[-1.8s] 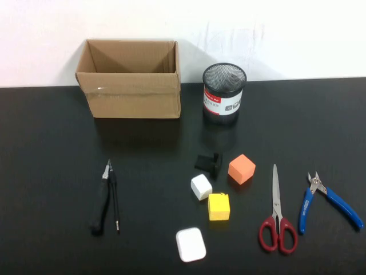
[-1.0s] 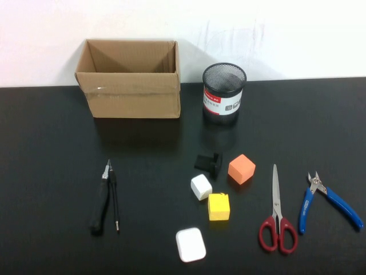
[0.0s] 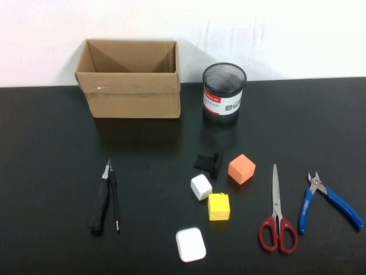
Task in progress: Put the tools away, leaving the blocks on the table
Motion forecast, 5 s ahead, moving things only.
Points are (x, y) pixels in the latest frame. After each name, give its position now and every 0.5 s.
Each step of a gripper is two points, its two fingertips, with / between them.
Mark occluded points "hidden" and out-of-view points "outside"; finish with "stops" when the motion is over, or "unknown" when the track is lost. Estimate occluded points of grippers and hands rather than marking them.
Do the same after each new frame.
robot's right gripper: outside outside outside outside outside outside outside (359, 185)/(364, 185) (305, 184)/(325, 188) (302, 190)/(319, 193) (308, 198)/(308, 198)

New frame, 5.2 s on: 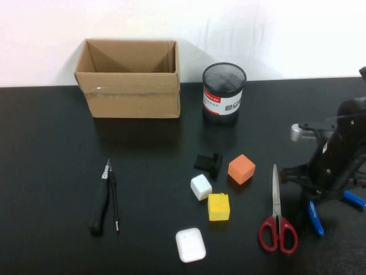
blue-handled cutting pliers: (327, 201) (253, 125) (180, 49) (143, 28) (130, 44) (130, 56) (130, 68) (130, 73) stops
robot's right gripper: (308, 190)/(308, 190) (243, 51)/(243, 51) outside outside (117, 26)/(126, 26) (107, 36)/(116, 33) (216, 21)/(217, 21) (281, 76)/(281, 76) (309, 153)/(310, 153) (292, 185)/(300, 185) (280, 177)/(300, 178)

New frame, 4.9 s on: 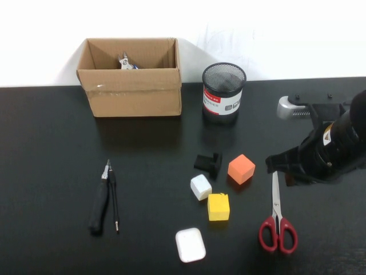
red-handled scissors: (277, 219) (277, 219) (277, 219) (263, 152) (248, 85) (233, 18) (185, 38) (157, 52) hidden hidden hidden
robot's right gripper: (285, 179)/(299, 179) (273, 198)/(294, 202) (277, 213)/(280, 213) (276, 180)/(276, 180) (256, 85)/(256, 85) outside (152, 15)/(155, 13) (144, 34)/(151, 29) (163, 10)/(172, 5) outside (363, 90)/(363, 90)

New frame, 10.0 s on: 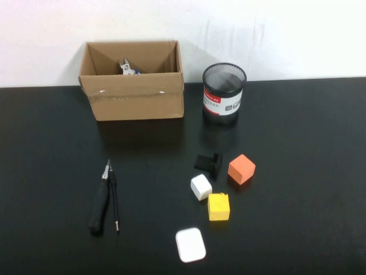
thick black-handled screwdriver: (101, 201) (101, 201) (101, 201) (101, 201) (101, 200) (102, 199) hidden hidden hidden hidden (230, 73)
thin black precision screwdriver: (114, 197) (114, 197) (114, 197) (114, 197) (115, 196) (117, 192) (117, 178) (117, 163) (117, 158) stops
robot's left gripper: outside outside (84, 181)/(90, 180) (87, 182)/(101, 182) (100, 182)/(114, 181) (107, 182)/(115, 182) (105, 120)/(115, 120) (135, 32)/(145, 33) outside/(215, 2) (238, 19)/(246, 22) (241, 32)/(252, 36)

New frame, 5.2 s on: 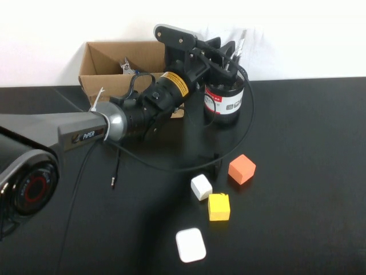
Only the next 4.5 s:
thick black-handled screwdriver: (230, 73) (223, 77) (217, 82) stops
thin black precision screwdriver: (117, 158) (117, 158) (117, 158) (117, 157) (118, 156) (118, 156) (145, 100) (193, 51) (228, 44) hidden
robot's left gripper: (241, 31)/(252, 35) outside (91, 62)/(91, 62) (117, 126)/(120, 126) (123, 126)/(139, 126) (132, 128)/(134, 128) (156, 64)/(158, 65) outside outside (254, 5)/(264, 9)

